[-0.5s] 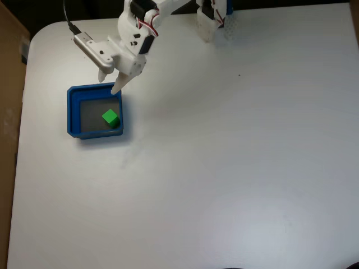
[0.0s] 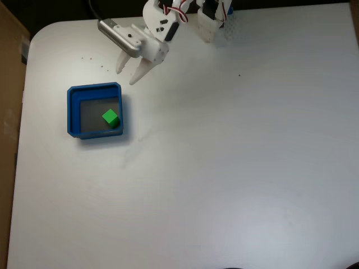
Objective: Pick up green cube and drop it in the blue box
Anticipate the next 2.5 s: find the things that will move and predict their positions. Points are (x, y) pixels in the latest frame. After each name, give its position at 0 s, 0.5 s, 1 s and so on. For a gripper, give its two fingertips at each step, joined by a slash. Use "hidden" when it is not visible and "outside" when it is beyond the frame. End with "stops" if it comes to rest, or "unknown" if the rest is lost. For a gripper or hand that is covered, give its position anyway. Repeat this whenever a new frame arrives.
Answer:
gripper: (127, 85)/(118, 77) (145, 75)/(137, 68) (168, 78)/(159, 73) (182, 78)/(171, 73) (221, 85)/(209, 85) (244, 84)/(232, 85)

